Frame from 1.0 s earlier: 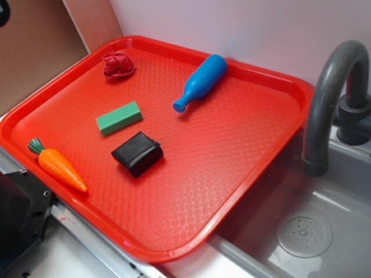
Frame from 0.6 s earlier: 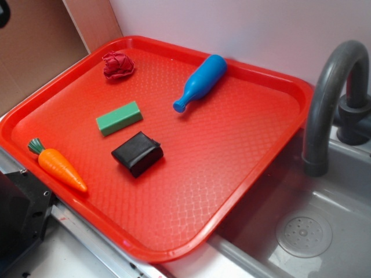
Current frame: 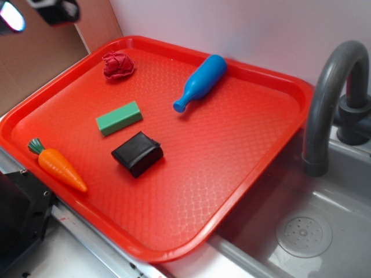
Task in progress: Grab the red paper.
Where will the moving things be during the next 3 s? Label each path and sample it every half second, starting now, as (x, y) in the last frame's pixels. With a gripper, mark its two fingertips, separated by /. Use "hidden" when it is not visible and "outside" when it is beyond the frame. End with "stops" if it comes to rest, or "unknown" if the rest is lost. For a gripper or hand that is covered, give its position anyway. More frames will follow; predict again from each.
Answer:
crumpled red paper: (118, 65) (118, 65) (118, 65) (118, 64) (115, 64) (105, 37) (95, 11)
robot's right gripper: (18, 32)/(62, 24) (62, 44)/(103, 40) (84, 50)/(121, 49) (94, 60)/(129, 60) (98, 66)/(129, 67) (92, 68)/(120, 69) (82, 17)/(110, 19)

